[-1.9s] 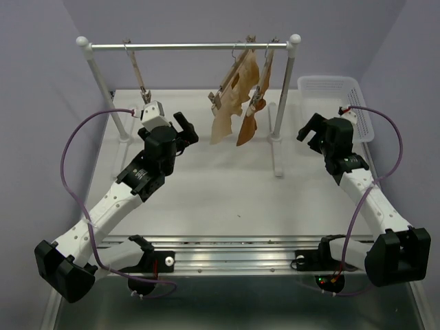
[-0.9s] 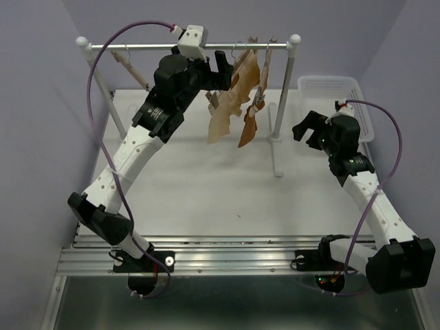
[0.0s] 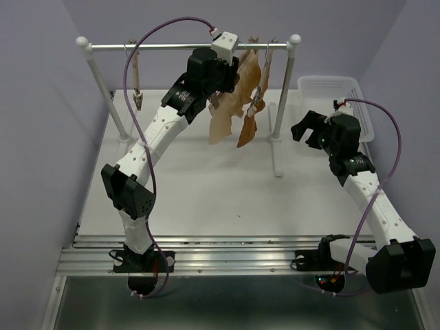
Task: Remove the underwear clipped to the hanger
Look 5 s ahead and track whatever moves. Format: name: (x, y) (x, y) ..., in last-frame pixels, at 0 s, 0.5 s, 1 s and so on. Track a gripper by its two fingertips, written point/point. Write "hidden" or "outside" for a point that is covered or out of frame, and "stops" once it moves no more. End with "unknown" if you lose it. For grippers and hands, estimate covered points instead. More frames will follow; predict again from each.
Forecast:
beige underwear: (233, 96) (234, 97) (232, 95) (228, 96) (220, 105) (198, 138) (192, 177) (202, 191) (208, 196) stops
wooden clip hanger: (233, 73) (232, 73) (232, 72) (227, 72) (217, 81) (191, 119) (184, 161) (194, 175) (200, 180) stops
robot's left gripper: (226, 72)/(238, 76) (230, 74)/(232, 75) (229, 73)/(232, 74) (224, 68)/(226, 69) (213, 85)/(216, 86) (187, 122)/(190, 122) (179, 168)/(181, 169) (190, 183)/(192, 184) (193, 185)/(195, 187) stops
robot's right gripper: (293, 127)/(313, 133) (295, 126)/(316, 132) (296, 125)/(317, 131) (295, 125)/(317, 130) (293, 123)/(315, 125) (273, 131)/(288, 118) (247, 138)/(250, 116) (235, 136)/(233, 121) (240, 142)/(232, 129) (239, 137)/(236, 120) (239, 137)/(236, 120)

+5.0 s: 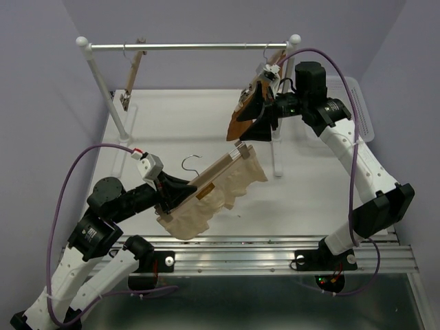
beige underwear: (210, 196) (209, 194) (206, 193) (206, 194) (205, 194) (204, 198) (178, 234) (176, 235) (180, 231) (181, 223) (190, 204)
wooden clip hanger: (202, 179) (202, 179) (201, 178) (200, 177) (200, 177) (201, 178) (201, 179) (200, 175) (192, 169) (172, 153) (164, 137)
robot's left gripper: (195, 184)/(197, 186) (195, 184)/(197, 186) (194, 183)/(196, 185) (194, 182)/(196, 184) (195, 182)/(196, 184) (195, 182)/(196, 184) (195, 184)/(196, 186) (195, 182)/(197, 183) (190, 174)/(192, 176) (168, 161)/(170, 161) (167, 141)/(169, 140)
robot's right gripper: (239, 137)/(236, 120) (241, 142)/(235, 123) (245, 147)/(237, 126) (245, 151)/(237, 128) (240, 164)/(231, 139) (238, 156)/(234, 142) (235, 149)/(235, 148) (235, 151)/(232, 140) (228, 140)/(232, 118) (234, 141)/(240, 121) (212, 157)/(216, 149)

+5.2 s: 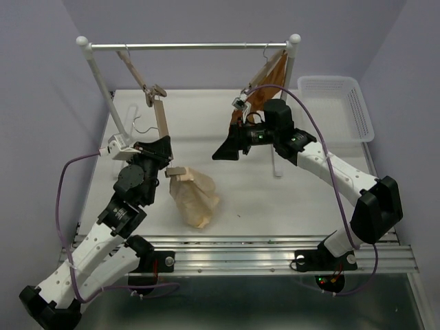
beige underwear: (194, 197) (194, 179) (198, 171) (200, 171) (201, 174) (205, 178) (207, 182) (207, 183) (210, 190) (199, 183) (202, 184)
wooden clip hanger: (164, 132) (160, 119) (162, 111) (168, 108) (173, 109) (175, 109) (177, 111) (181, 126) (210, 175) (201, 167) (205, 161)
robot's left gripper: (165, 137)/(166, 136) (162, 123)/(164, 121) (164, 116)/(166, 114) (170, 112)/(171, 111) (175, 114)/(176, 112) (178, 114)/(179, 112) (179, 115)/(180, 113) (179, 127)/(182, 122) (175, 147)/(179, 135) (177, 163)/(178, 149) (192, 169)/(191, 153)
robot's right gripper: (212, 157)/(218, 150) (209, 155)/(217, 153) (208, 152)/(210, 149) (205, 154)/(204, 150) (205, 154)/(200, 148) (203, 157)/(198, 153) (200, 156)/(200, 156) (202, 156)/(202, 156) (201, 160)/(201, 160) (198, 156)/(198, 156) (201, 155)/(201, 155)

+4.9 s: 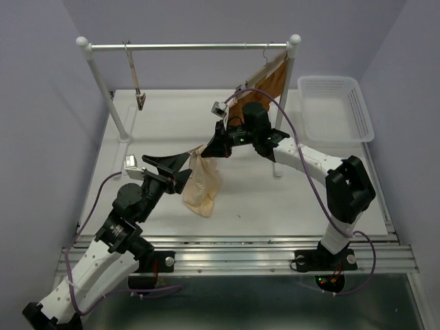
beige underwear: (201, 184) (204, 184) (204, 186) (204, 187) (204, 188) (204, 190) (204, 191) (203, 192) (204, 192) (208, 185) (231, 140)
wooden clip hanger: (204, 162) (208, 158) (208, 157) (208, 156) (208, 155) (209, 155) (209, 155) (206, 153) (203, 150) stops
robot's left gripper: (190, 168)/(188, 153) (195, 167)/(192, 150) (193, 165)/(189, 147) (194, 166)/(190, 148) (194, 165)/(190, 147) (197, 165)/(194, 149) (195, 167)/(194, 156) (197, 164)/(197, 159) (194, 161)/(194, 156) stops
robot's right gripper: (200, 155)/(200, 155) (202, 156)/(202, 156) (203, 161)/(203, 161) (203, 163)/(203, 163) (204, 165)/(204, 165) (203, 168)/(203, 168) (205, 173)/(205, 173) (206, 177)/(206, 177) (209, 173)/(209, 173) (214, 160)/(214, 160) (231, 114)/(231, 114)

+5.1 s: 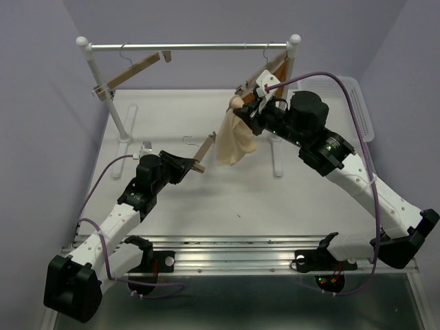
beige underwear: (234, 135) (290, 104) (345, 100) (326, 116) (328, 119) stops
brown underwear on a wooden hanger: (261, 89) (264, 89) (258, 98) (261, 98) (265, 93) (262, 90) (265, 89) stops
robot's left gripper: (191, 164)/(193, 160) (190, 162)/(193, 158) (190, 162)/(193, 159) (189, 159)/(193, 156) (185, 159)/(190, 158) (189, 163)/(195, 162) (190, 160)/(195, 159) (189, 159)/(195, 158) (189, 158)/(195, 157) (185, 159)/(202, 156) (187, 157)/(207, 153)
robot's right gripper: (236, 107)/(236, 107) (316, 71)/(316, 71) (354, 63)/(354, 63) (322, 87)/(343, 94) (302, 90)/(323, 87) (240, 125)/(251, 106) (201, 136)/(215, 124) (191, 142)/(203, 131) (196, 139)/(196, 139) stops

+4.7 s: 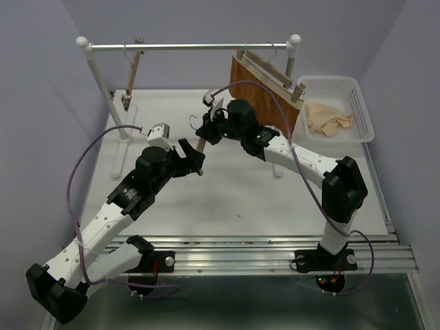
wooden clip hanger: (202, 141) (201, 143) (197, 142) (188, 129) (186, 111) (186, 92) (174, 75) (167, 69) (162, 65) (163, 67) (163, 70)
robot's left gripper: (184, 159)/(204, 155) (193, 157)/(205, 155) (197, 152)/(200, 152) (185, 142)/(188, 141) (185, 123)/(188, 122) (185, 101)/(188, 101) (174, 86)/(177, 85) (164, 79)/(168, 79) (162, 77)/(165, 76) (162, 79)/(167, 78) (148, 84)/(174, 79)
robot's right gripper: (195, 133)/(195, 133) (194, 136)/(194, 136) (193, 136)/(198, 129) (198, 119)/(218, 104) (218, 115)/(242, 104) (227, 114)/(252, 105) (229, 113)/(255, 104) (227, 115)/(252, 106) stops

